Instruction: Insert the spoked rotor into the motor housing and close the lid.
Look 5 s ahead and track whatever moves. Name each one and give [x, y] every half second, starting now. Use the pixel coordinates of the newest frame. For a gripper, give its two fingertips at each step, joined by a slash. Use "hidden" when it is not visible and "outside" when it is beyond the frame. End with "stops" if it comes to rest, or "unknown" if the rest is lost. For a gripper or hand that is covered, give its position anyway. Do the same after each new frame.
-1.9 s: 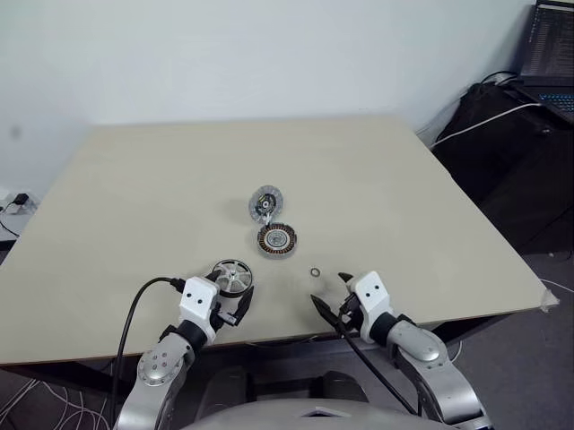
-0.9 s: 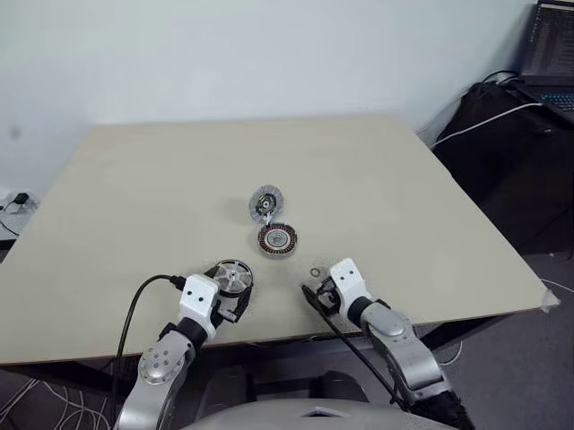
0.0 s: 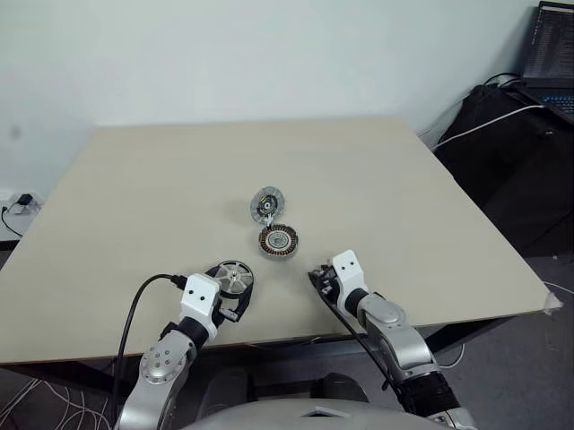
small metal ring: [316, 273] [315, 275] [279, 235] [271, 237] [270, 238] [268, 237] [268, 238] [269, 238] [270, 238] [270, 238] hidden
right gripper: [309, 273]/[321, 268] [310, 275]/[318, 271] [276, 235]/[283, 230] [266, 238]/[273, 234] [265, 239]/[273, 235] [263, 237]/[270, 233] [263, 238]/[271, 233] [264, 239]/[272, 234] [265, 239]/[273, 234] [265, 239]/[273, 234] [261, 239]/[269, 234]

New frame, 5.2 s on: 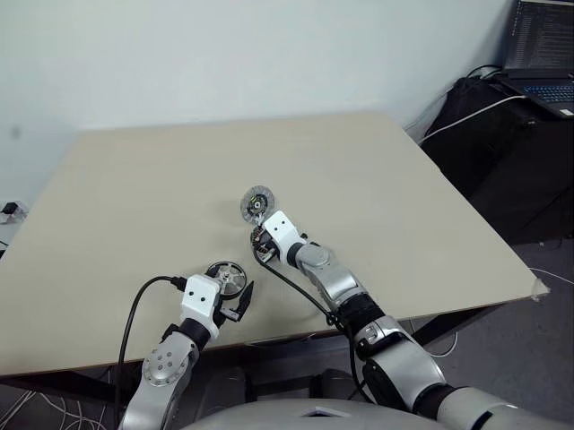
spoked rotor: [226, 280] [226, 280] [222, 280] [222, 280] [221, 279] [221, 279] [222, 277] [207, 264] [232, 243] [258, 232] [263, 229]
left gripper: [219, 265]/[254, 280] [219, 265]/[254, 280] [219, 265]/[254, 280] [219, 265]/[254, 280] [178, 285]/[215, 280] [197, 288]/[224, 277] [218, 284]/[225, 279] [205, 272]/[210, 267] [229, 250]/[233, 245] [254, 238]/[258, 233] [259, 234]/[263, 228]
right gripper: [258, 239]/[266, 234] [260, 237]/[268, 232] [261, 240]/[269, 235] [264, 239]/[271, 234] [297, 245]/[300, 242] [300, 250]/[303, 247] [303, 249]/[307, 246] stops

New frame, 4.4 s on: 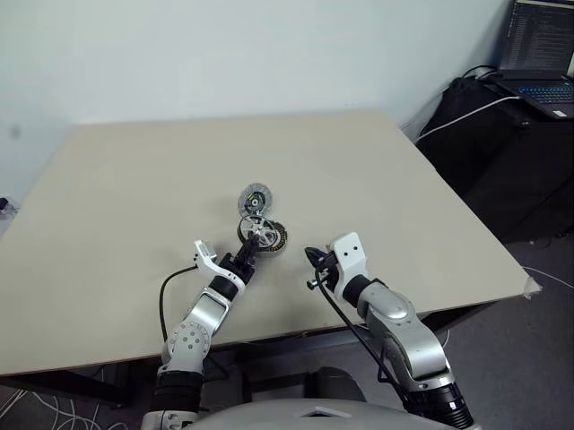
spoked rotor: [257, 233] [262, 229] [267, 226] [271, 224] [273, 229] [270, 236] [275, 231] stops
round grey motor lid: [255, 202] [255, 202] [256, 202] [256, 202] [256, 202] [251, 205] [243, 208] stops
left gripper: [253, 239]/[257, 234] [258, 235]/[262, 229] [264, 230]/[267, 225] [268, 226]/[272, 221] [271, 228]/[275, 223] [268, 231]/[274, 225] [269, 236]/[274, 230] [259, 247]/[266, 246] [243, 257]/[247, 258] [241, 266]/[244, 267] [248, 269]/[250, 270]
right gripper: [305, 250]/[309, 247] [304, 249]/[308, 246] [304, 248]/[308, 245] [304, 248]/[308, 245] [305, 247]/[308, 245] [306, 246]/[309, 244] [304, 245]/[308, 243] [305, 249]/[308, 247] [291, 248]/[302, 241] [264, 251]/[285, 233] [260, 240]/[277, 229]

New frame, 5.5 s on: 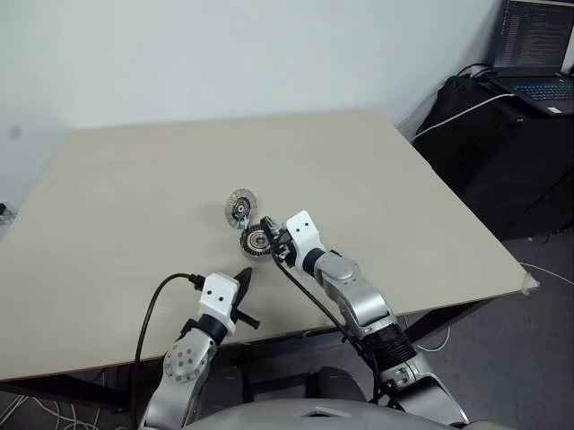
spoked rotor: [273, 232] [271, 231] [269, 231] [267, 231] [262, 231] [257, 231] [255, 231] [258, 234] [259, 234] [257, 240] [257, 240]
right gripper: [268, 236]/[276, 230] [269, 238]/[276, 231] [266, 238]/[274, 232] [264, 238]/[271, 231] [260, 239]/[266, 233] [256, 241]/[262, 234] [254, 243]/[258, 237] [258, 247]/[260, 242] [259, 248]/[260, 241] [258, 253]/[258, 239] [256, 250]/[262, 237]

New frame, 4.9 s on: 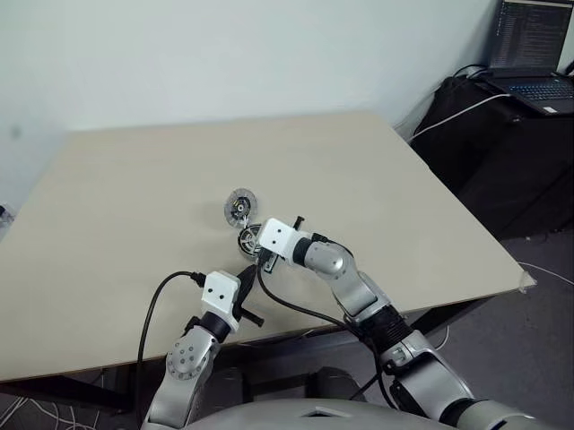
spoked rotor: [257, 240] [256, 240] [255, 240] [255, 240] [257, 240] [257, 240] [262, 244] [290, 265] [291, 266] [285, 262] [286, 262]
motor housing with copper coils: [257, 243] [256, 243] [255, 243] [255, 243] [257, 243] [257, 243] [262, 246] [290, 268] [291, 269] [285, 265] [286, 265]
round grey motor lid: [240, 208] [239, 208] [238, 208] [238, 208] [240, 208] [240, 209] [243, 218] [272, 234] [282, 230] [286, 221] [287, 222]
left gripper: [253, 264]/[256, 265] [253, 264]/[256, 265] [253, 263]/[256, 264] [251, 265]/[253, 266] [249, 273]/[251, 274] [250, 275]/[252, 276] [252, 273]/[255, 273] [256, 269]/[258, 270] [255, 271]/[258, 272] stops
right gripper: [257, 251]/[263, 237] [253, 249]/[260, 237] [255, 248]/[261, 235] [261, 250]/[264, 232] [259, 254]/[263, 240] [257, 260]/[271, 238] [262, 264]/[277, 242] [290, 283]/[299, 263] [283, 281]/[294, 262] [266, 274]/[283, 256] [289, 272]/[288, 253]

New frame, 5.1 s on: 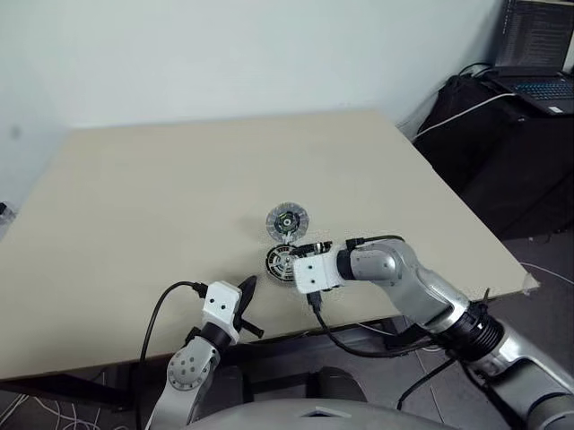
spoked rotor: [286, 262] [287, 262] [287, 262] [292, 254] [294, 271] [286, 273] stops
motor housing with copper coils: [286, 265] [287, 265] [287, 265] [291, 257] [292, 274] [286, 276] stops
round grey motor lid: [287, 222] [288, 222] [288, 222] [318, 224] [326, 245] [326, 251] [324, 252] [327, 256] [328, 258] [324, 256] [323, 255]
left gripper: [254, 275]/[257, 276] [253, 279]/[256, 279] [267, 275]/[270, 276] [259, 276]/[262, 277] [250, 271]/[253, 272] [252, 278]/[255, 278] [254, 278]/[257, 279] [262, 277]/[265, 278] [267, 277]/[270, 277] [258, 279]/[261, 280] [251, 283]/[254, 284]
right gripper: [294, 271]/[290, 253] [300, 271]/[297, 261] [301, 271]/[298, 261] [300, 275]/[306, 262] [301, 287]/[312, 266] [290, 288]/[299, 266] [286, 271]/[293, 248] [294, 234]/[300, 208] [325, 225]/[335, 200] [342, 264]/[354, 249] [338, 273]/[346, 263]

